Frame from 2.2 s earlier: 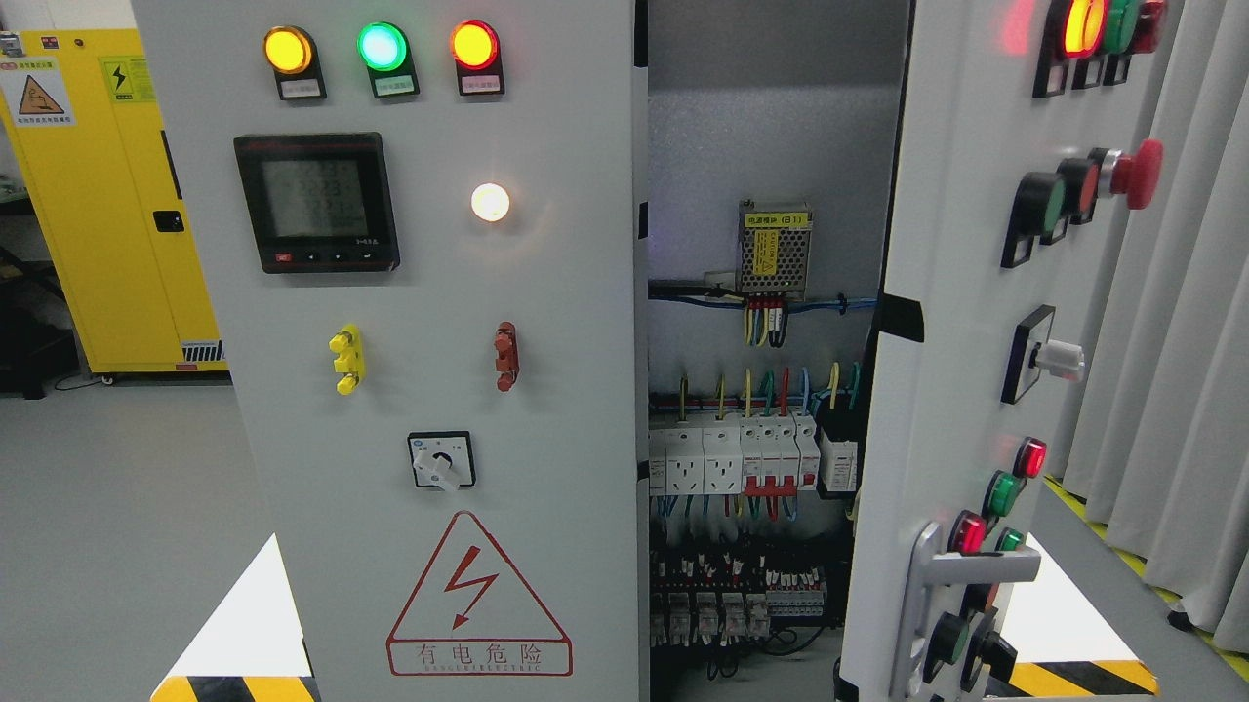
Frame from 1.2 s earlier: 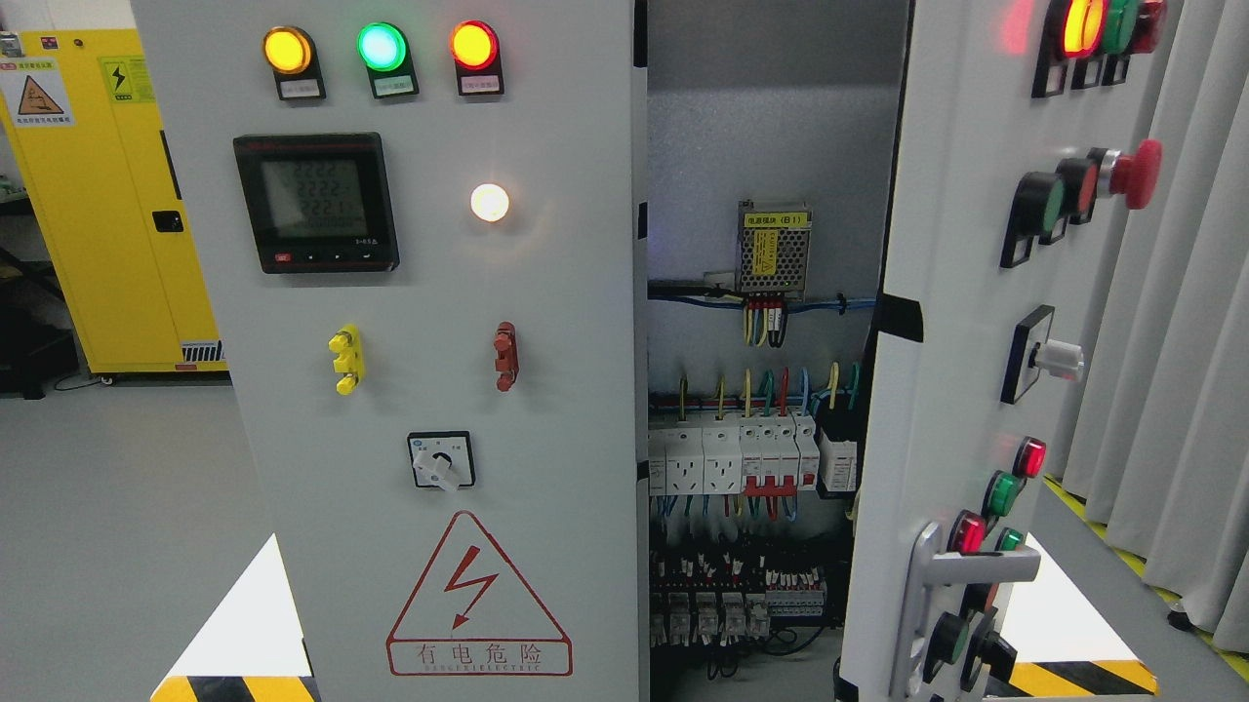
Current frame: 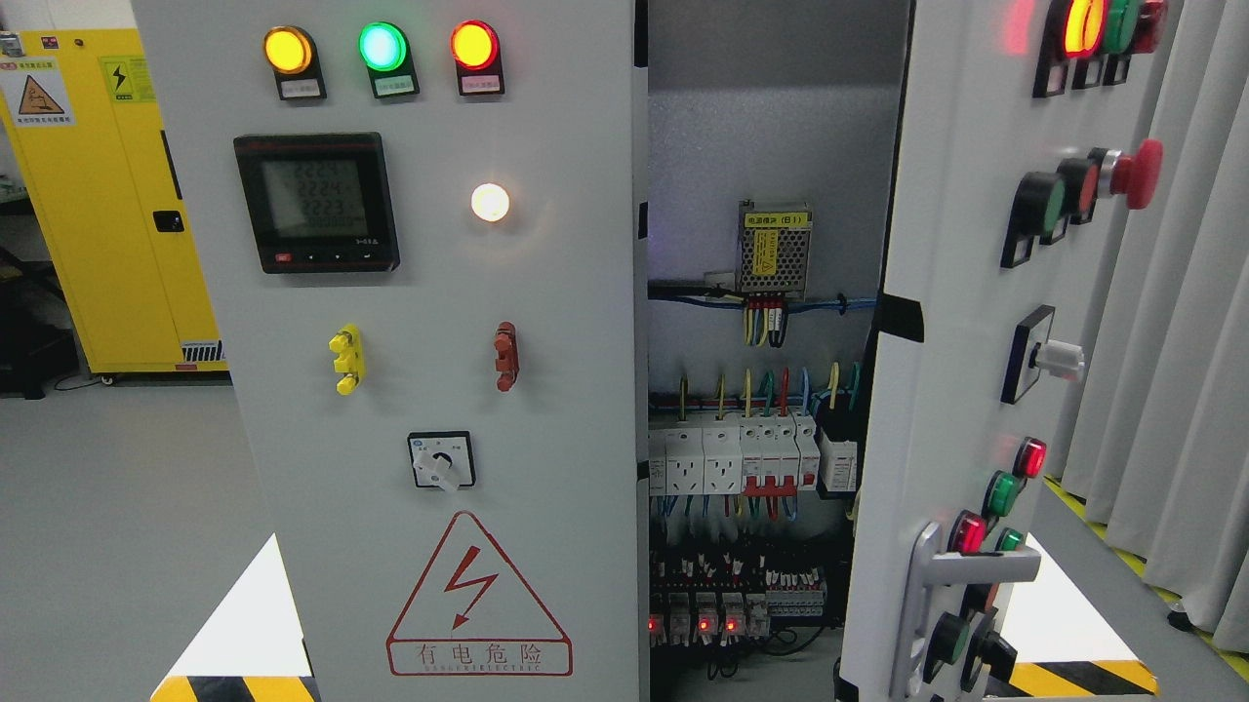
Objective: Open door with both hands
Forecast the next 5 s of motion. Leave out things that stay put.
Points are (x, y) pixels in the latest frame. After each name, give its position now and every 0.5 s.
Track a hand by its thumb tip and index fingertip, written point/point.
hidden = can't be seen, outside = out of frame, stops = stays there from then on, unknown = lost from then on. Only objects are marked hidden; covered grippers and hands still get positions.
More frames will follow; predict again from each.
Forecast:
grey cabinet door with buttons and handle: (982, 341) (982, 341) (982, 341) (982, 341) (982, 341) (982, 341) (982, 341) (982, 341) (982, 341) (982, 341) (1014, 346)
left robot hand: outside outside outside outside (181, 388)/(407, 377) (327, 301)/(533, 320) (458, 248)/(649, 294) (577, 220)/(760, 290) (688, 227)/(839, 307) (793, 259)/(894, 339) (856, 248)/(956, 333)

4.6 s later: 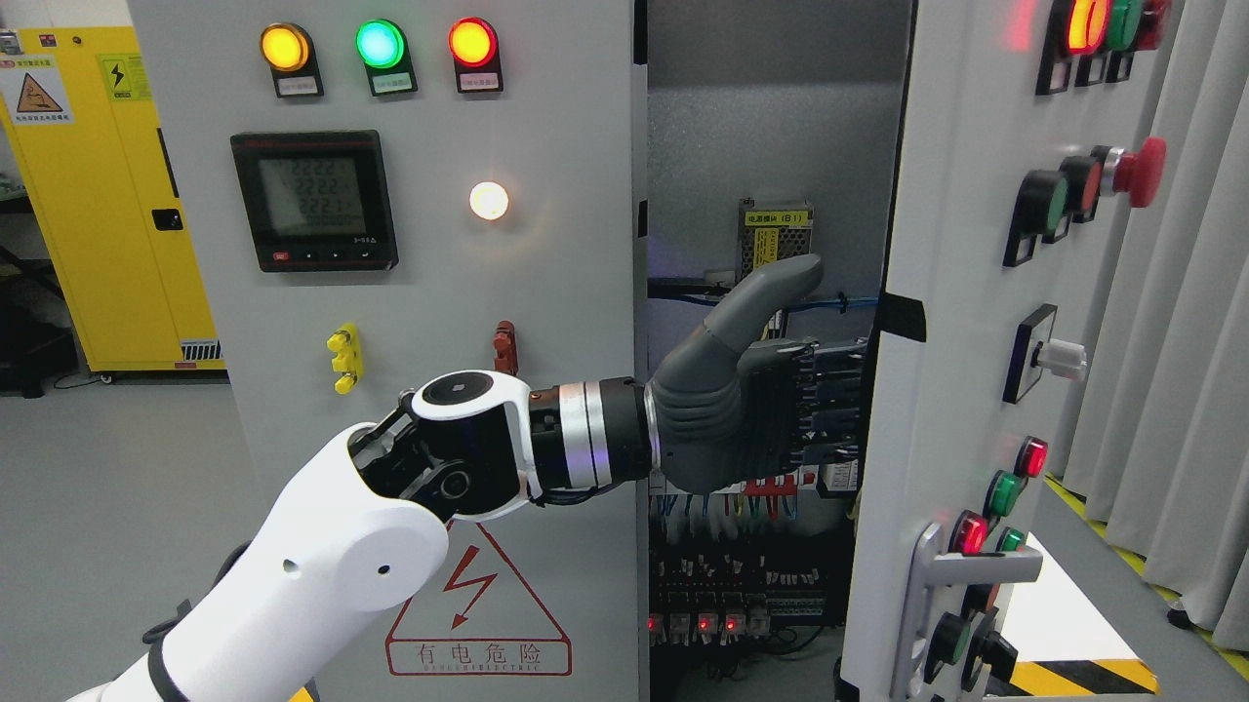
grey cabinet door with buttons and handle: (982, 341) (1023, 347) (1092, 355) (1131, 359) (1144, 359) (1149, 359) stops
left robot hand: (816, 265)/(906, 345) (866, 244)/(970, 330) (951, 244)/(1095, 343) (1055, 242)/(1197, 350) (1152, 237)/(1247, 349) (1215, 237)/(1247, 349) (1247, 257)/(1247, 369) (1247, 292)/(1247, 406) (1152, 349)/(1177, 452) (989, 421)/(1055, 505) (825, 494)/(933, 558)

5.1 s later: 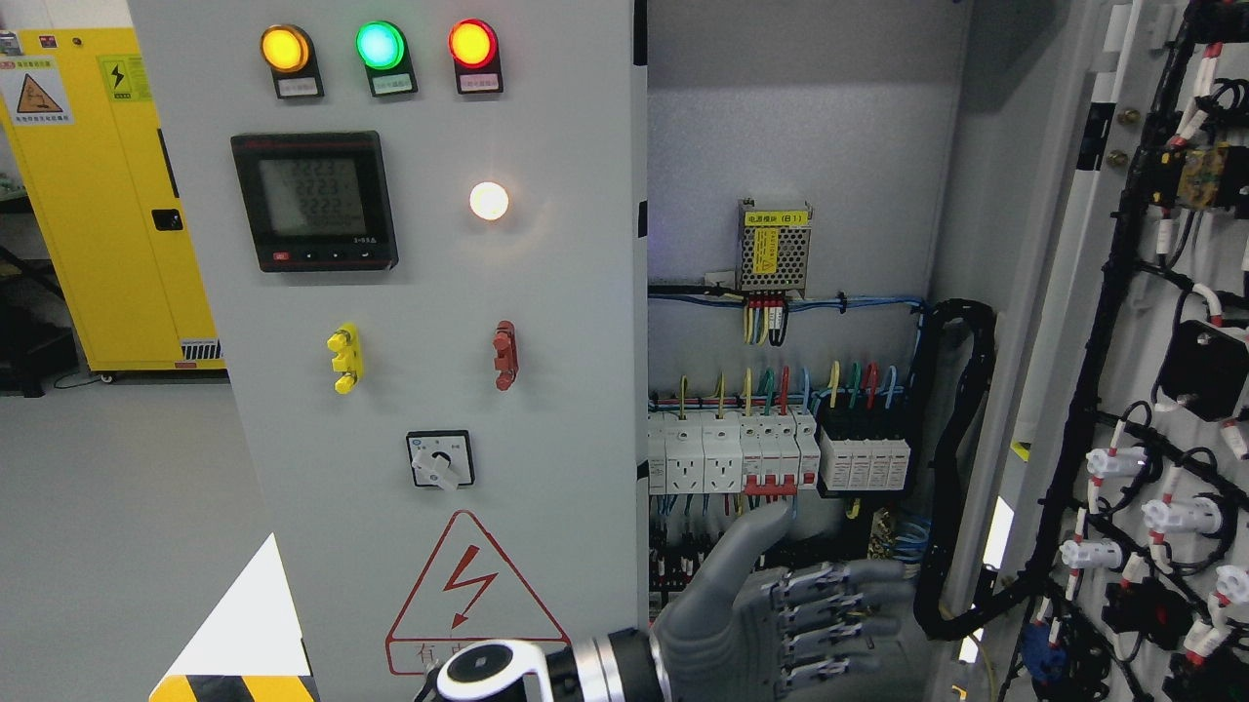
robot's left hand: (849, 578) outside outside outside outside outside outside outside outside outside outside

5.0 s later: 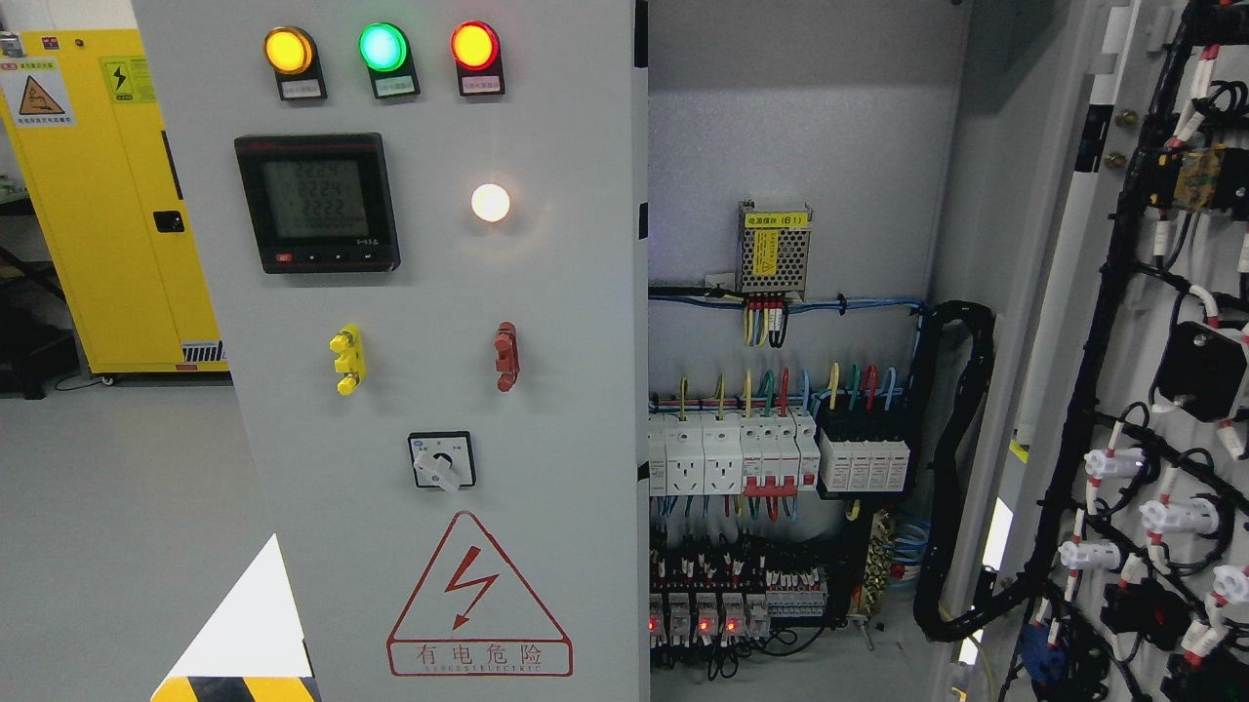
right robot hand: outside outside outside outside (742, 482)/(708, 423) (724, 441)/(691, 396) (706, 399)/(674, 368) (694, 371)/(659, 350) (693, 361)/(648, 346) (691, 351)/(637, 342) (689, 347)/(629, 342)

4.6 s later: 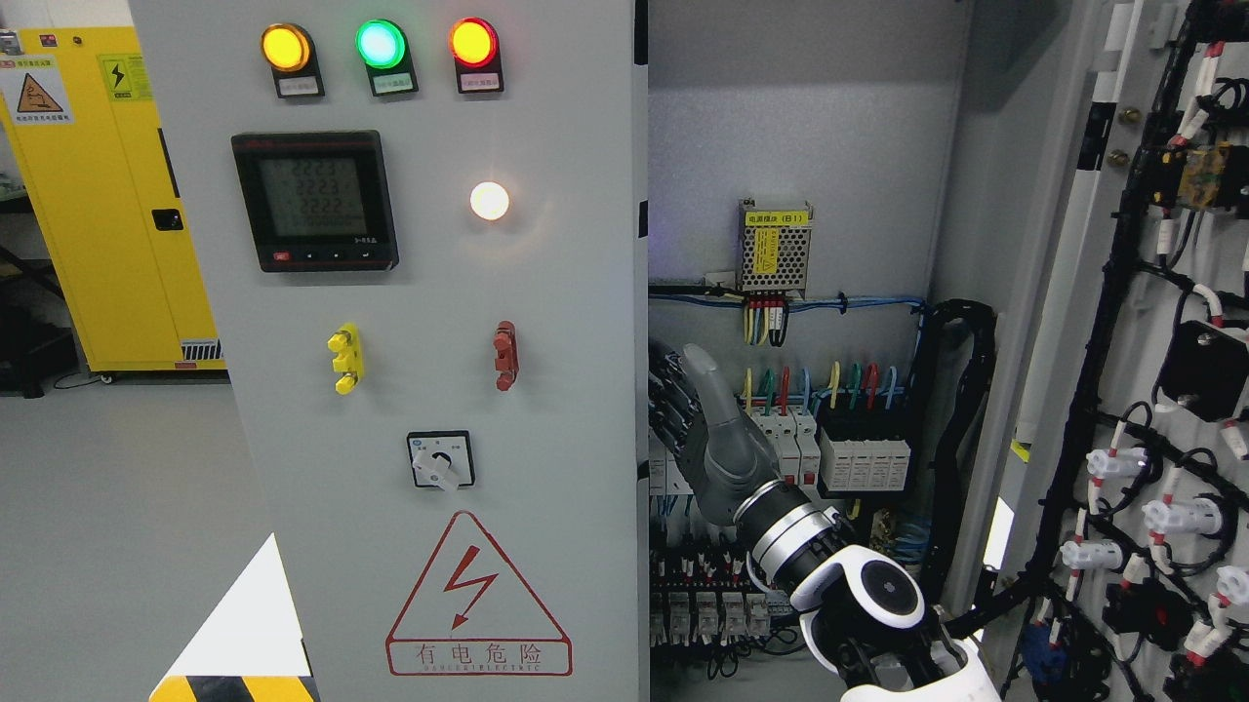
grey cabinet door with meter and warning sign: (429, 339) (427, 339) (425, 339) (424, 339) (351, 343) (278, 347) (142, 366) (110, 371) stops
right robot hand: (691, 349)/(634, 341) (689, 346)/(628, 343) (687, 344)/(621, 344) (685, 341)/(615, 345) (677, 370)/(592, 372) (669, 400)/(570, 400) (598, 532)/(499, 521) (486, 651)/(371, 642) outside outside outside

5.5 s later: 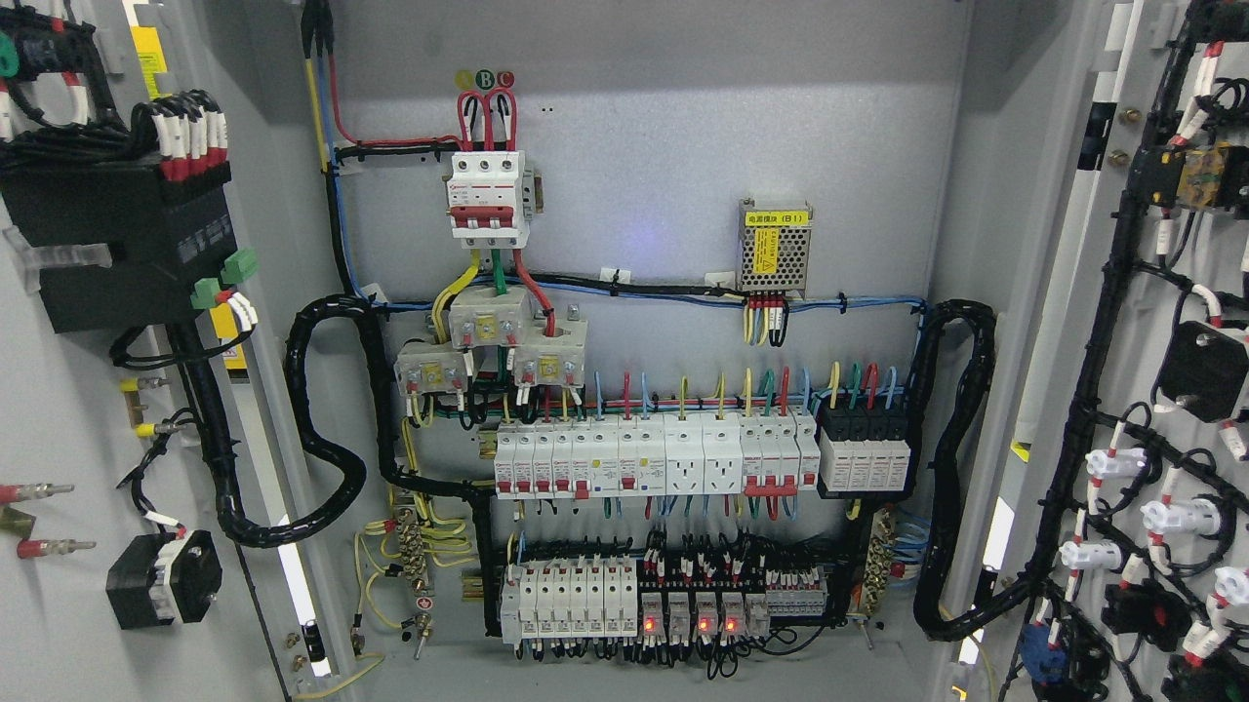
right robot hand: outside (363, 700)/(234, 700) (487, 700)/(384, 690) outside outside outside outside outside outside outside outside

